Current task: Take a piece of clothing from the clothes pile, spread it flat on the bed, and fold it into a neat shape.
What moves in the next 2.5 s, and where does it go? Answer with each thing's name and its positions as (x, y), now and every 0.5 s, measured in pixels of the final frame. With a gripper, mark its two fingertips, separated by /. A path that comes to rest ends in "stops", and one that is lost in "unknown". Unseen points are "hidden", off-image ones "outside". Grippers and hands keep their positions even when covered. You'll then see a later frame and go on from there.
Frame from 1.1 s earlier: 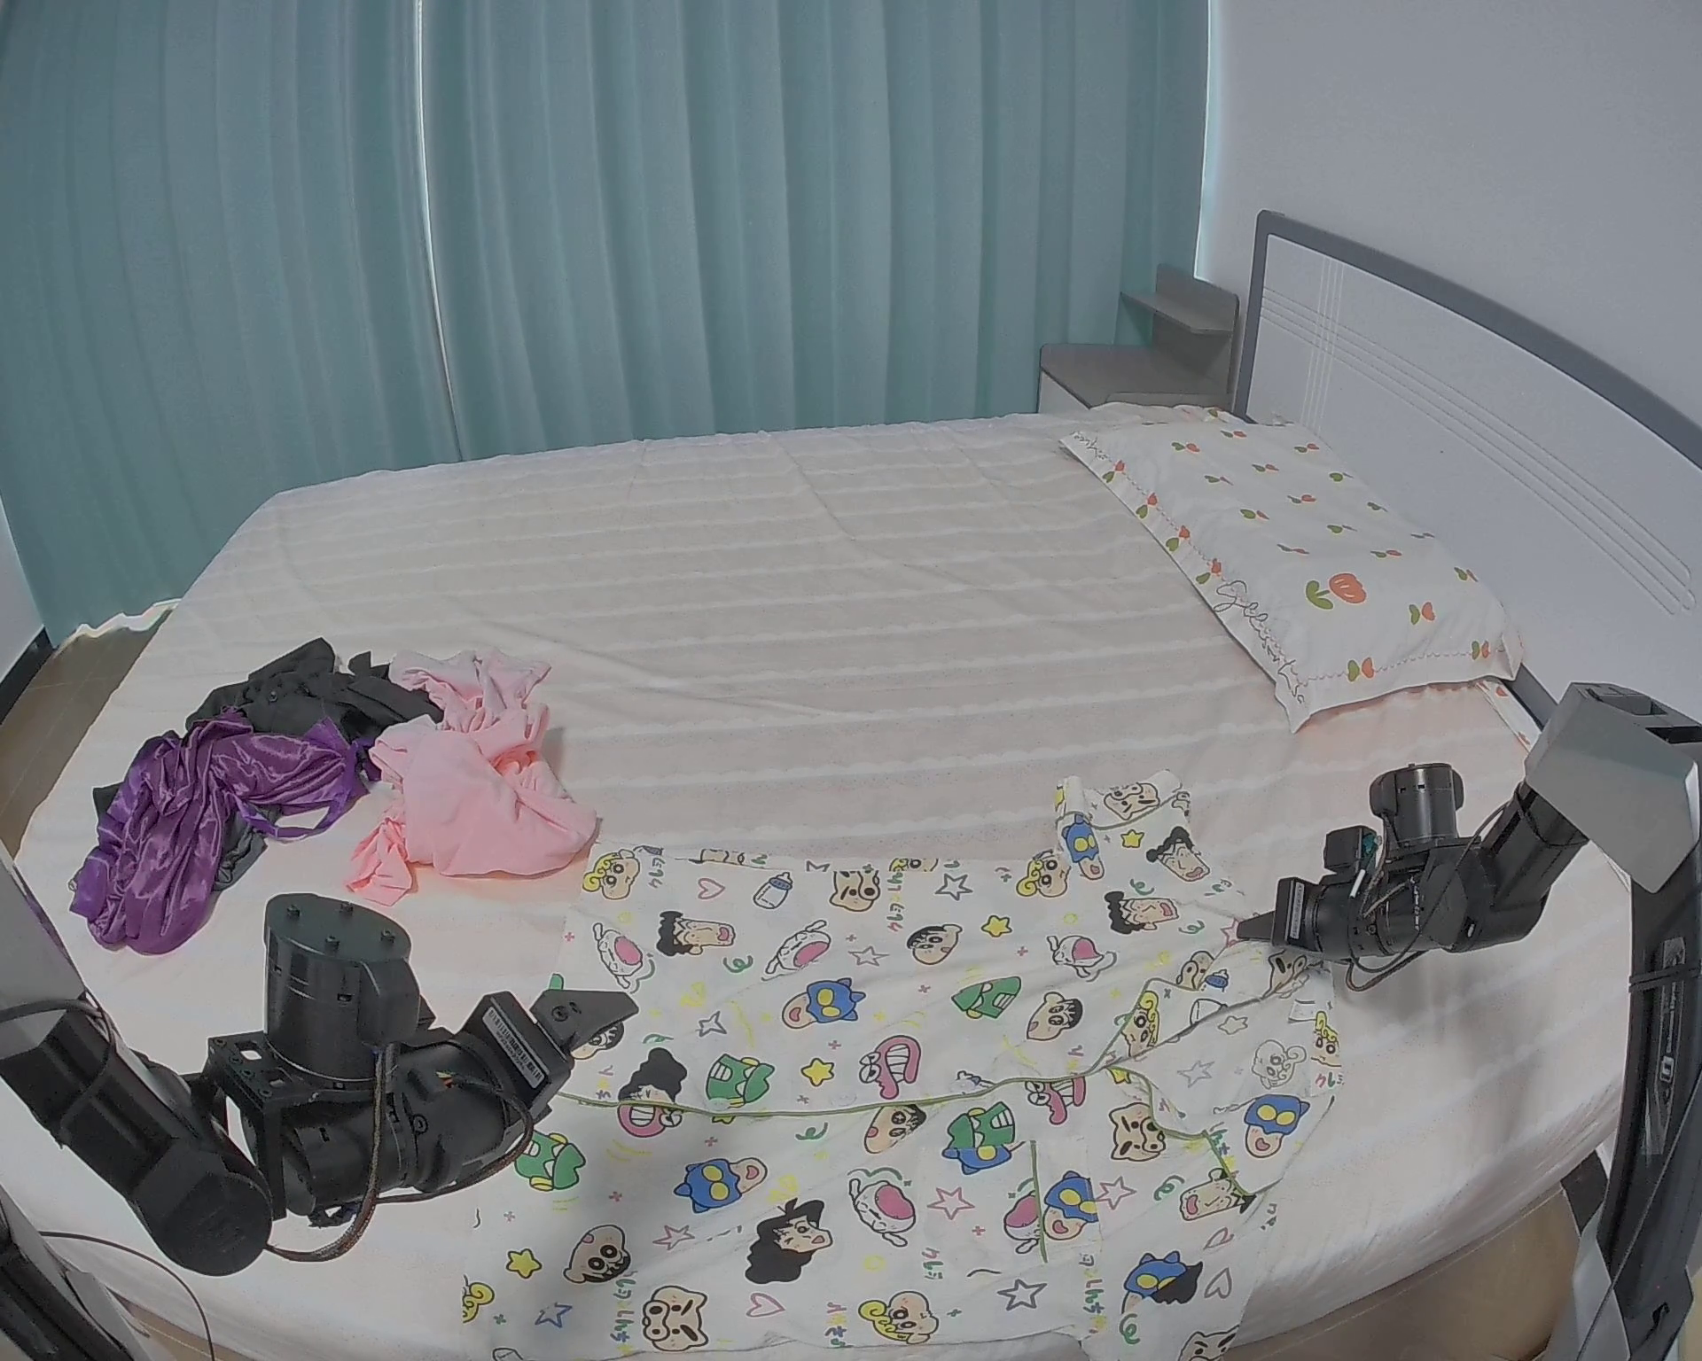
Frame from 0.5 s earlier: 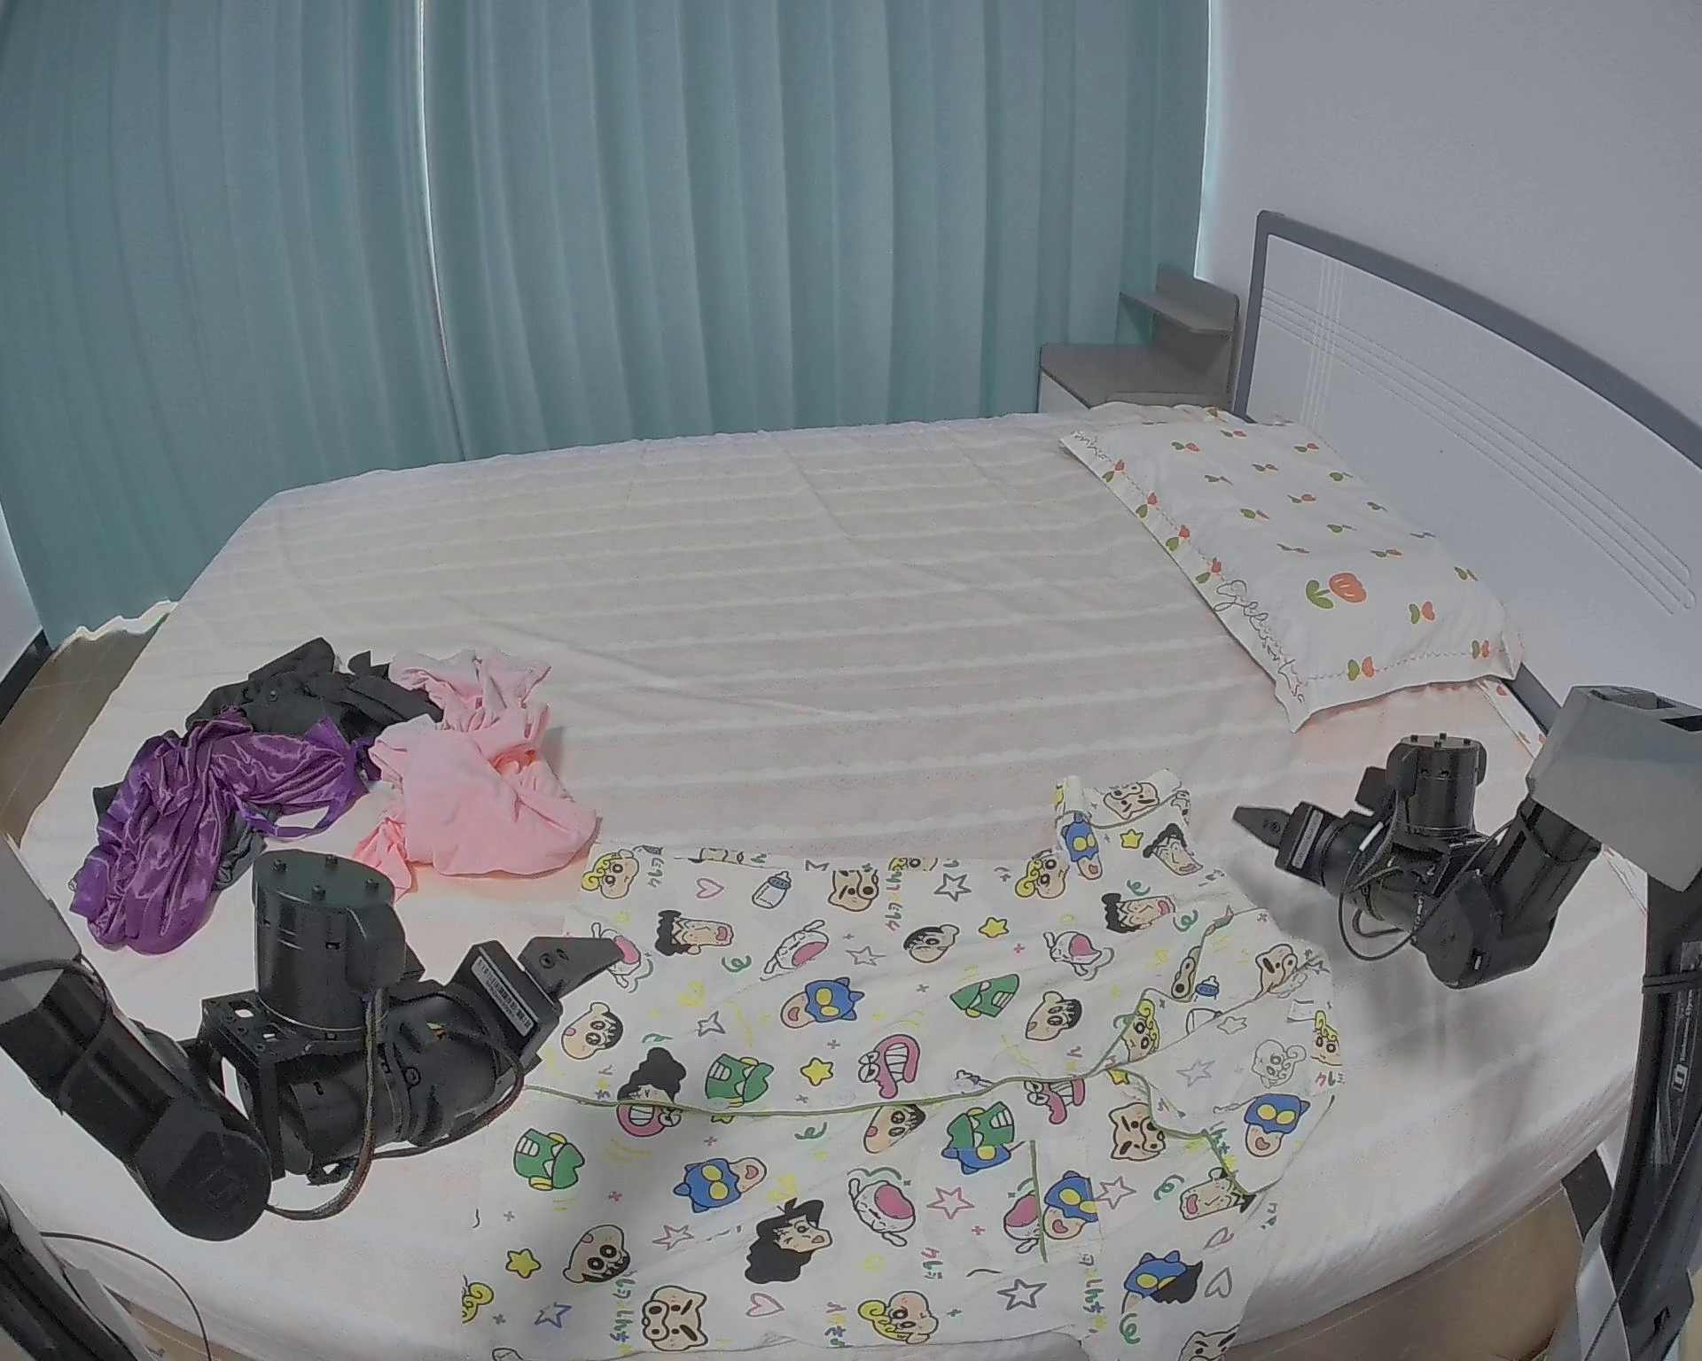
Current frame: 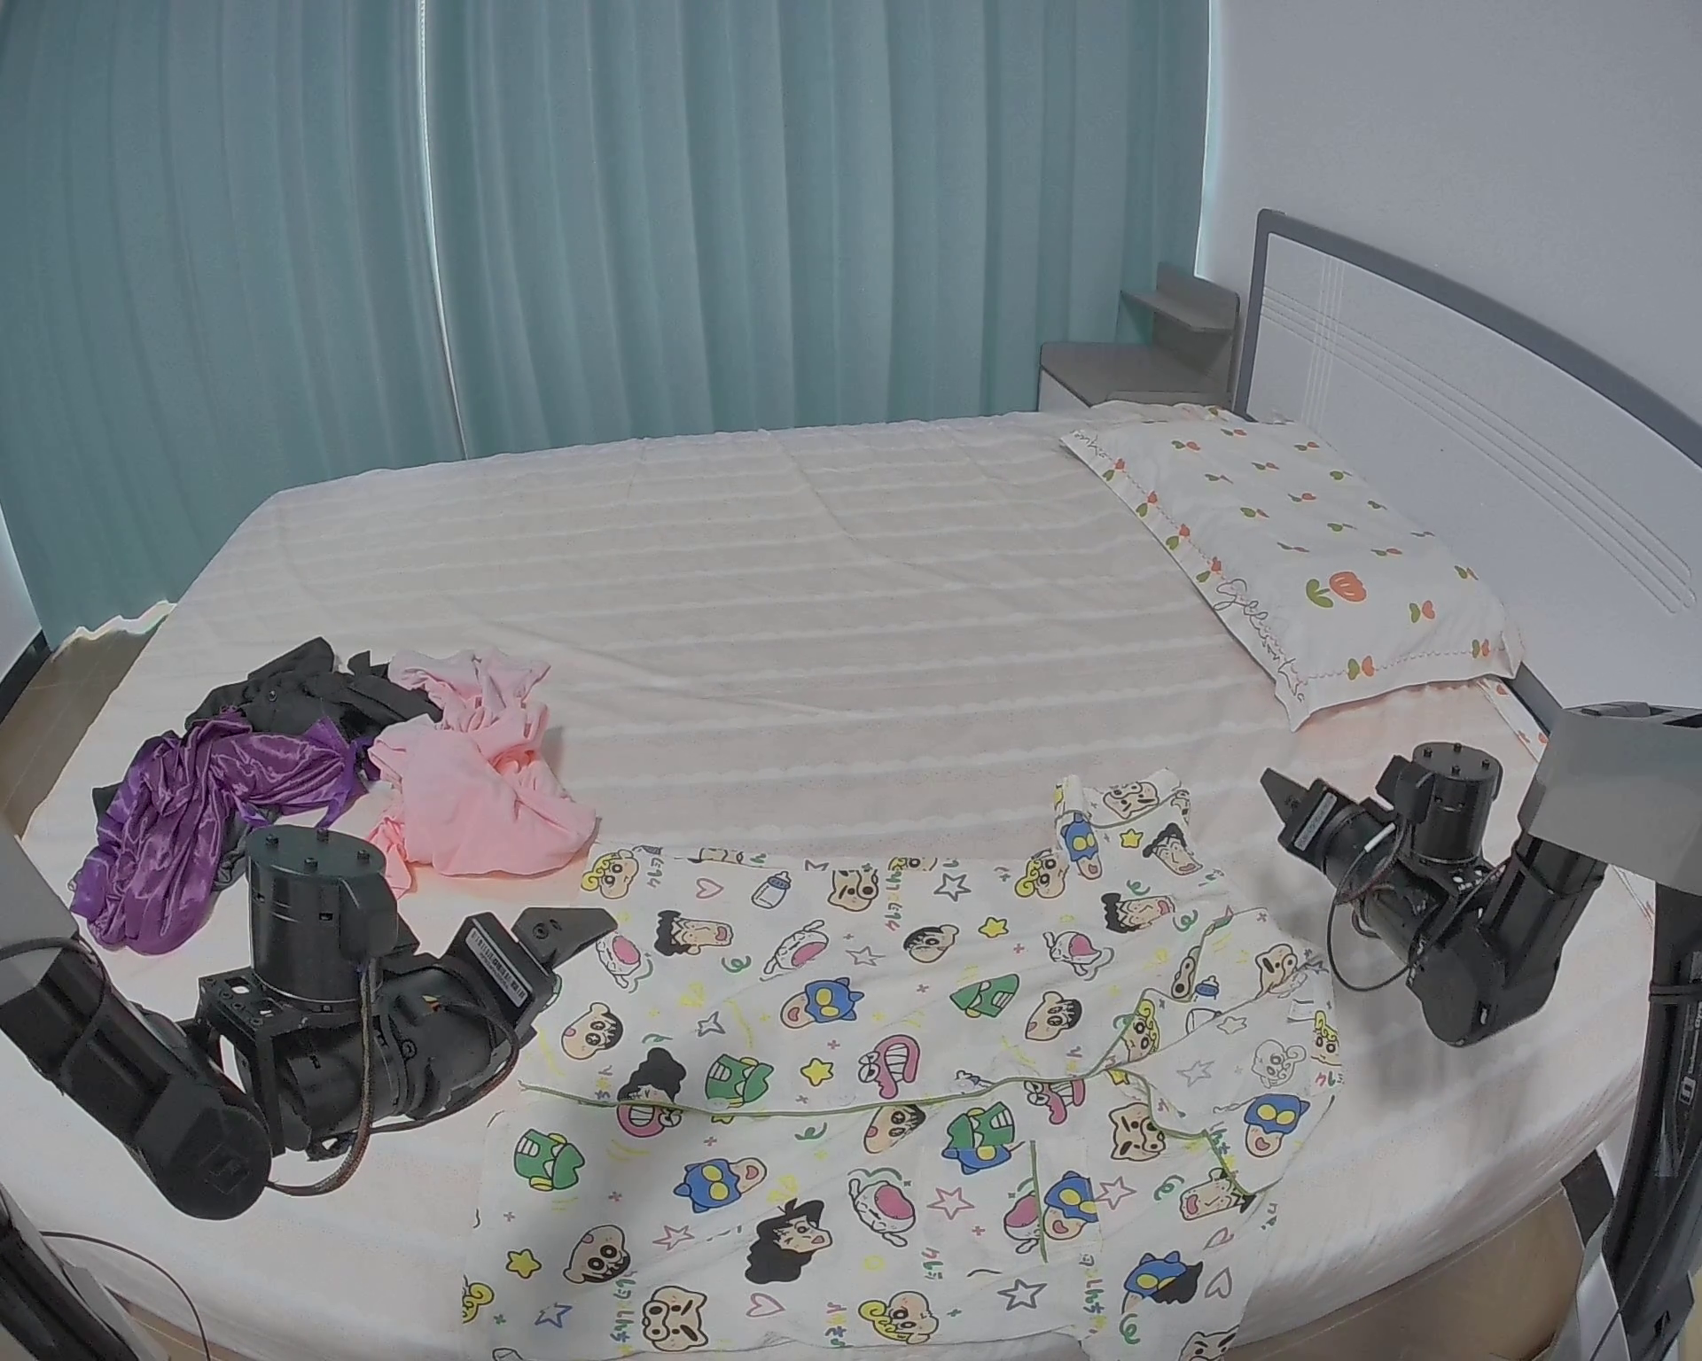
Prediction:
robot's left gripper: (527, 1022)/(604, 920) (525, 1013)/(601, 910) (534, 950)/(619, 854) (560, 882)/(647, 814) (554, 896)/(635, 847) (544, 903)/(624, 857)
robot's right gripper: (1277, 792)/(1334, 828) (1282, 806)/(1352, 854) (1308, 838)/(1380, 893) (1323, 876)/(1392, 934) (1311, 911)/(1381, 965) (1303, 918)/(1375, 971)

